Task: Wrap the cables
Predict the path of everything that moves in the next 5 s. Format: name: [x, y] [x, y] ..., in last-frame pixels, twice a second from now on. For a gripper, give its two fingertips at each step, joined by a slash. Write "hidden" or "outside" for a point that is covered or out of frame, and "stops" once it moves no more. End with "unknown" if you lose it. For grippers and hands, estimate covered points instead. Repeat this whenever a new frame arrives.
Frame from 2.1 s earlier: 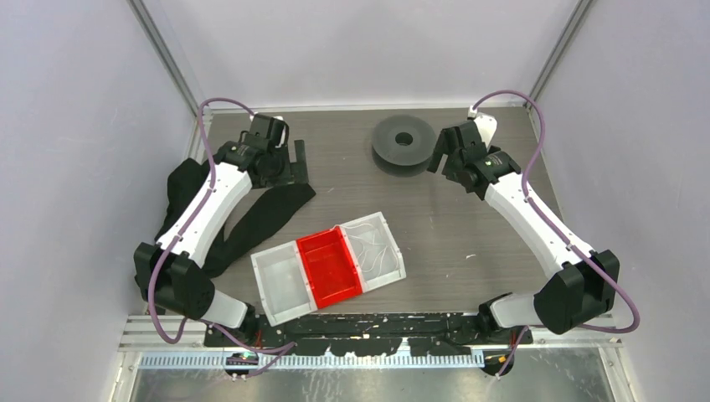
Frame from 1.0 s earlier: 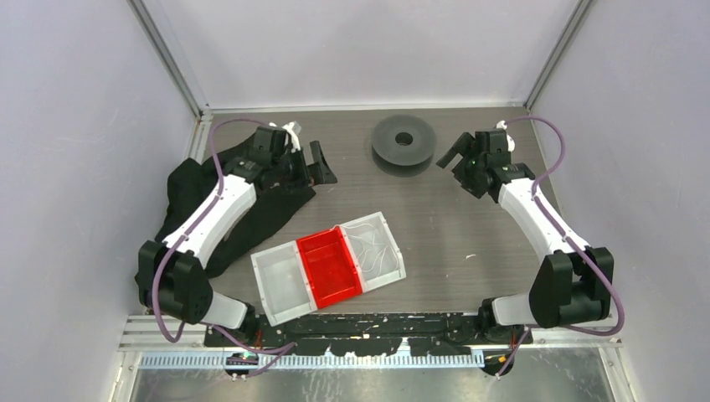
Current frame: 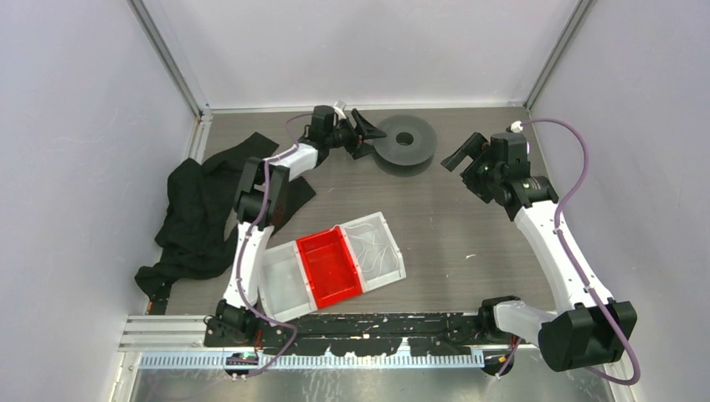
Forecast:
dark grey spool: [403, 144] [404, 142] [382, 138] [339, 141] [332, 175] [332, 181] stops
robot's left gripper: [377, 149]/[386, 135] [384, 150]/[390, 142] [382, 131]/[383, 131] [342, 146]/[343, 146] [334, 180]/[335, 180] [329, 177]/[343, 184] [324, 149]/[341, 156] [307, 149]/[326, 152] [307, 152]/[325, 155] stops
robot's right gripper: [445, 163]/[469, 185] [448, 168]/[472, 190] [450, 170]/[475, 192] [444, 171]/[467, 193] [442, 170]/[465, 191] [441, 171]/[464, 192] [399, 197]/[428, 199] [365, 243]/[379, 231] [360, 244]/[369, 233] [356, 237]/[361, 231] [372, 207]/[372, 207]

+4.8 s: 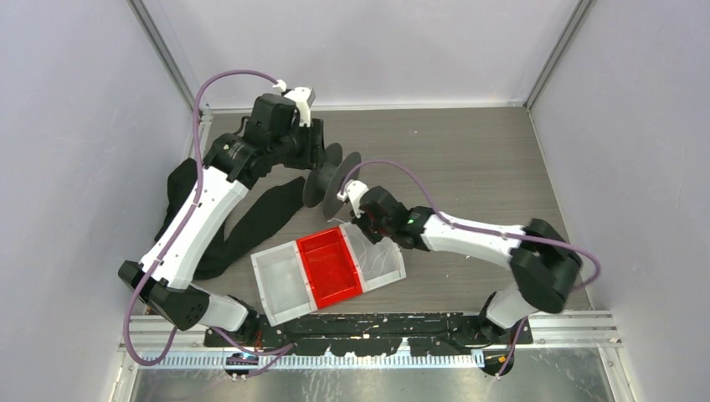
thin white cable: [368, 242] [380, 226] [385, 198] [394, 184] [396, 178] [389, 181] [382, 188] [376, 206] [376, 220] [373, 215] [368, 202]
robot's left gripper: [308, 155]/[326, 157] [322, 154]/[339, 156] [333, 164]/[350, 166] [347, 178]/[363, 179] [377, 200]/[391, 200] [381, 200]/[382, 200] [344, 164]/[345, 164] [346, 162]/[346, 162] [346, 169]/[346, 169] [336, 166]/[342, 169] [292, 153]/[318, 156]
robot's right gripper: [363, 228]/[364, 228] [382, 199]/[382, 199] [395, 163]/[395, 163] [410, 133]/[410, 133] [409, 131]/[409, 131] [409, 131]/[409, 131] [404, 165]/[417, 162] [413, 171]/[440, 163] [351, 183]/[371, 171] [361, 165]/[361, 165] [347, 142]/[347, 142]

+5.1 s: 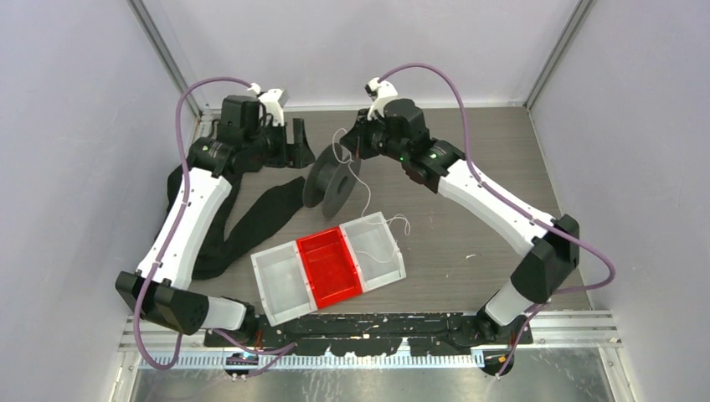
robot's left gripper: [287, 156]/[314, 157] [279, 167]/[307, 168] [287, 166]/[313, 167] [292, 164]/[316, 163] [296, 169]/[317, 167] [297, 166]/[316, 165] [299, 167]/[316, 166] [308, 168]/[324, 167] [308, 168]/[325, 168] [308, 168]/[325, 167] [308, 163]/[325, 162]
robot's right gripper: [343, 141]/[343, 141] [324, 131]/[324, 131] [317, 133]/[317, 133] [318, 142]/[318, 142] [315, 142]/[315, 142] [325, 140]/[325, 140] [323, 142]/[323, 143] [322, 143]/[322, 143] [324, 137]/[324, 137] stops

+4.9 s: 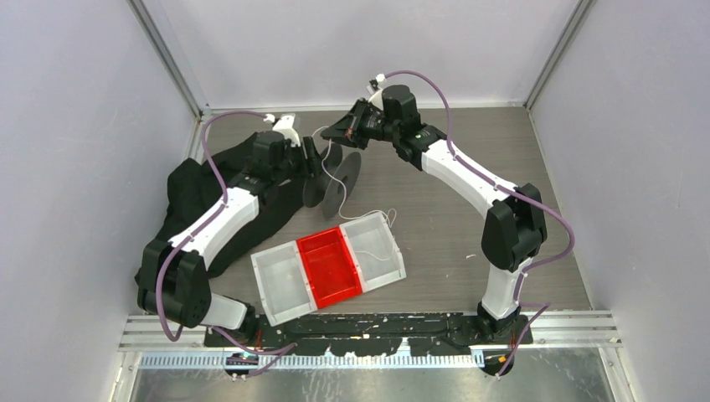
dark grey spool: [332, 181] [332, 181] [332, 181] [330, 181] [330, 181] [326, 178] [326, 186] [325, 193] [322, 192] [324, 186] [330, 185]
thin white cable: [354, 199] [354, 198] [354, 198] [354, 198] [355, 202] [357, 204] [361, 207] [364, 209] [380, 200] [388, 198] [391, 199]
robot's left gripper: [308, 163]/[325, 163] [309, 161]/[322, 161] [309, 161]/[320, 161] [313, 159]/[317, 159] [314, 160]/[315, 161] [311, 153]/[312, 153] [313, 154]/[314, 154] [313, 163]/[314, 163] [309, 162]/[310, 163] [307, 155]/[308, 156] [313, 162]/[314, 163]
robot's right gripper: [322, 136]/[322, 136] [321, 133]/[321, 133] [321, 134]/[321, 134] [321, 135]/[321, 135] [325, 141]/[325, 141] [357, 136]/[372, 146] [363, 212]/[380, 202] [345, 210]/[356, 202] [381, 172]/[381, 172] [396, 174]/[396, 174] [394, 178]/[394, 178]

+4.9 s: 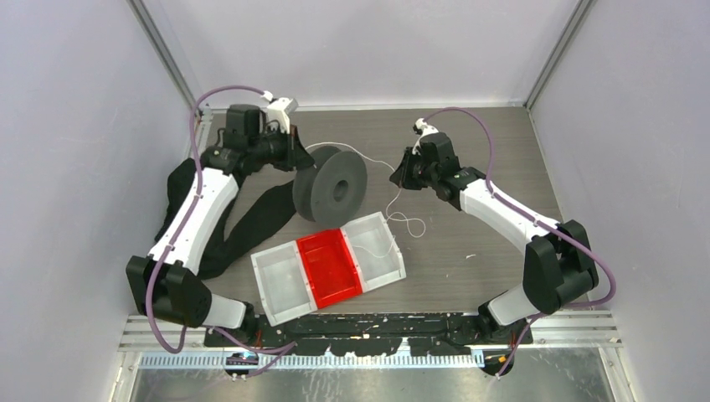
thin white cable: [391, 200] [391, 198] [391, 198] [394, 203] [395, 204] [379, 176] [367, 187] [360, 188] [352, 191] [347, 193] [345, 191]
robot's left gripper: [312, 160]/[313, 160] [316, 150]/[317, 150] [319, 155]/[320, 155] [317, 160]/[322, 163] [315, 160]/[323, 165] [309, 159]/[325, 167] [302, 162]/[322, 171] [288, 164]/[311, 170] [282, 171]/[307, 174] [287, 171]/[310, 172] [293, 168]/[314, 168]
robot's right gripper: [393, 179]/[393, 179] [397, 176]/[397, 176] [398, 177]/[398, 177] [398, 179]/[398, 179] [397, 179]/[397, 179] [375, 136]/[375, 136] [354, 155]/[354, 155] [345, 162]/[345, 162] [329, 172]/[329, 172] [321, 172]/[322, 172] [316, 172]/[316, 172]

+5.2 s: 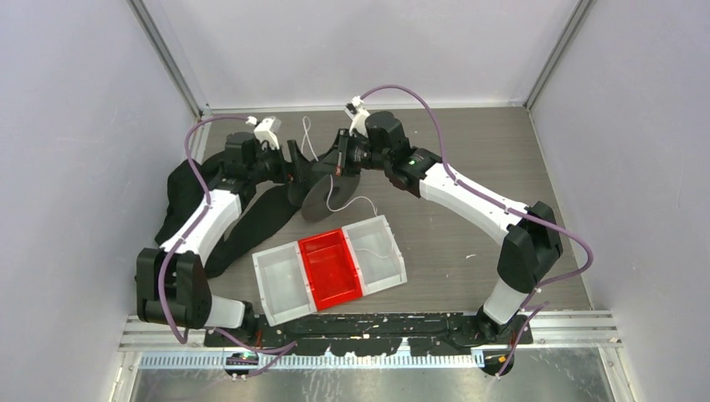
dark grey spool: [325, 185] [325, 185] [325, 185] [326, 186] [326, 188] [323, 187] [323, 174] [324, 163] [322, 159] [313, 130] [301, 113]
thin white cable: [344, 190] [344, 190] [344, 190] [344, 190] [354, 187] [375, 185] [385, 191] [386, 188] [383, 188] [358, 188] [348, 181]
robot's left gripper: [295, 168]/[316, 168] [301, 167]/[320, 169] [307, 162]/[323, 165] [314, 160]/[319, 162] [313, 164]/[314, 164] [310, 163]/[311, 164] [304, 146]/[305, 146] [307, 135]/[308, 135] [305, 130]/[305, 130] [284, 117]/[285, 117] [265, 97]/[266, 97]
robot's right gripper: [314, 170]/[314, 170] [312, 170]/[312, 170] [311, 171]/[311, 171] [310, 171]/[310, 171] [320, 166]/[320, 166] [369, 165]/[369, 165] [388, 182]/[388, 182] [389, 171]/[389, 171] [383, 177]/[383, 177] [344, 184]/[345, 184] [320, 178]/[323, 179]

